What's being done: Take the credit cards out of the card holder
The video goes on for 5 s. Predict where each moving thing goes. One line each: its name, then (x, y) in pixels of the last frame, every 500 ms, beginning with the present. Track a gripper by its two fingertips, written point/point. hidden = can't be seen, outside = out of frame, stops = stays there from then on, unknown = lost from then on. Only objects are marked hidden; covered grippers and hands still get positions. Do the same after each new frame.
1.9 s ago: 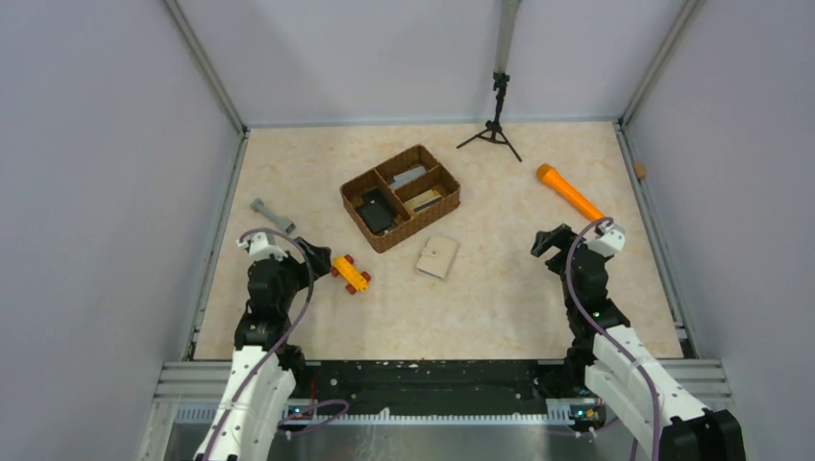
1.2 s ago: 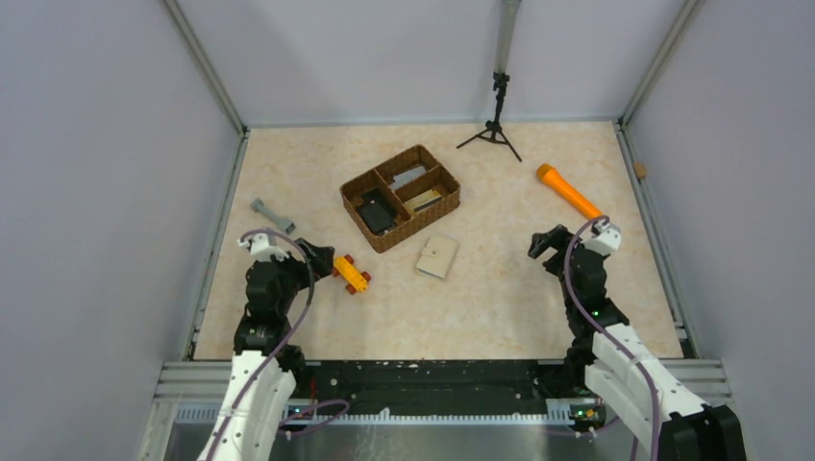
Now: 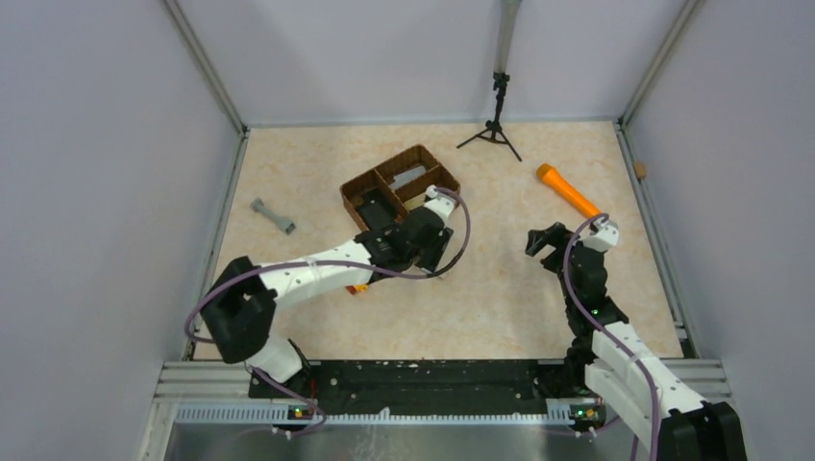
robot's left gripper: (418, 244)/(436, 254) (431, 250)/(448, 261) (427, 251)/(437, 256) (429, 251)/(429, 251) (426, 252)/(426, 252) (431, 248)/(431, 248) (438, 244)/(438, 244) (436, 244)/(436, 244) (416, 255)/(416, 255) (409, 273)/(409, 273) (409, 275)/(409, 275)
robot's right gripper: (532, 231)/(560, 245) (532, 231)/(559, 245) (531, 231)/(559, 245) (522, 231)/(549, 241) (486, 244)/(509, 248) (470, 244)/(491, 244) (467, 247)/(488, 246) (465, 247)/(484, 246) (468, 250)/(483, 251) (472, 262)/(486, 265) (465, 264)/(473, 267)

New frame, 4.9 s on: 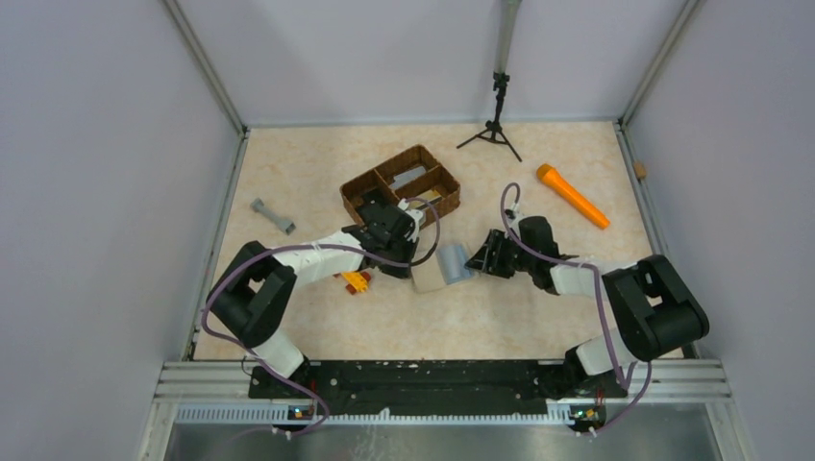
robot's left gripper: (409, 275)/(409, 275) (411, 275)/(411, 275) (414, 274)/(414, 274) (414, 274)/(414, 274) (414, 274)/(414, 274) (411, 273)/(414, 274) (395, 266)/(420, 273) (417, 265)/(446, 269) (424, 261)/(449, 263) (426, 263)/(435, 264) (405, 267)/(422, 269)
robot's right gripper: (465, 264)/(475, 267) (461, 258)/(466, 260) (456, 261)/(460, 262) (457, 263)/(461, 263) (447, 262)/(452, 262) (452, 269)/(456, 268) (452, 270)/(455, 269) (454, 279)/(458, 279) (450, 278)/(461, 278) (457, 277)/(465, 277) (455, 277)/(469, 277)

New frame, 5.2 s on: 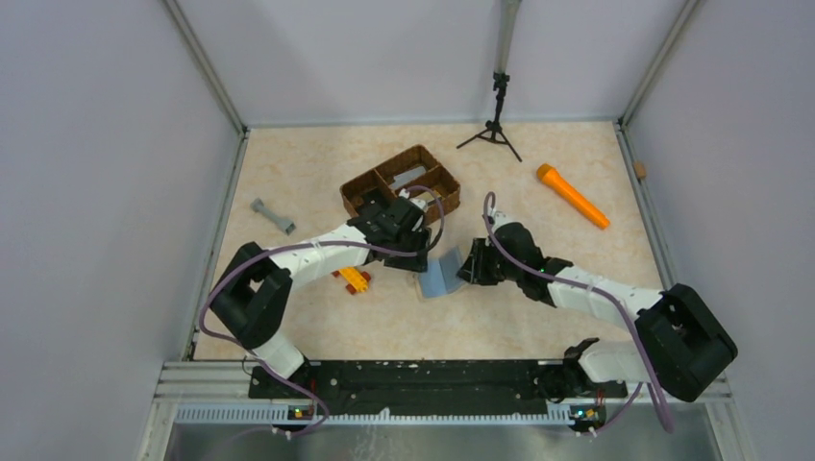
robot's left gripper: (408, 266)/(426, 269) (424, 264)/(450, 266) (427, 272)/(447, 273) (427, 270)/(433, 271) (427, 270)/(431, 271) (427, 270)/(431, 271) (427, 270)/(431, 271) (427, 270)/(430, 271) (427, 270)/(430, 271) (422, 273)/(426, 274) (413, 261)/(436, 264)

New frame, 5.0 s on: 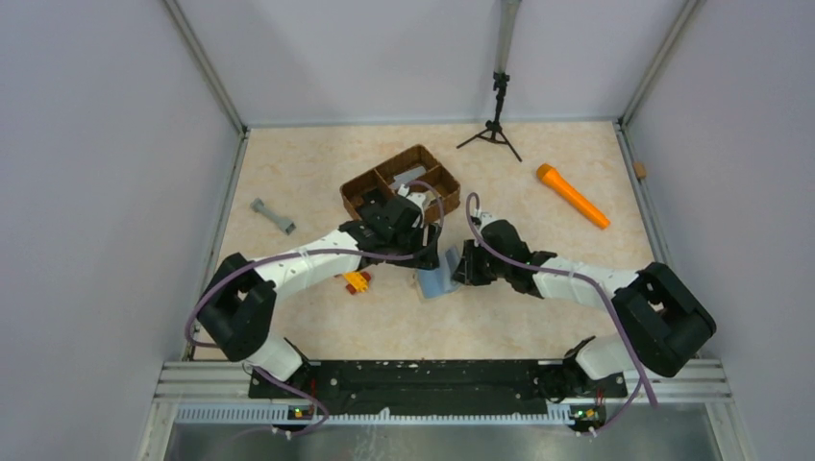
beige card holder: (438, 275) (439, 275) (440, 274) (436, 276) (432, 278) (431, 279) (433, 271) (432, 258) (431, 254) stops
robot's left gripper: (414, 261)/(438, 264) (421, 260)/(448, 262) (411, 267)/(427, 269) (399, 269)/(418, 272) (394, 284)/(409, 287) (397, 285)/(409, 288) (380, 280)/(410, 282) (395, 269)/(412, 267) (413, 266)/(414, 266) stops
robot's right gripper: (453, 277)/(456, 277) (453, 276)/(456, 276) (452, 270)/(460, 269) (451, 275)/(458, 274) (442, 275)/(448, 274) (443, 278)/(444, 278) (450, 272)/(451, 272) (453, 259)/(453, 259) stops

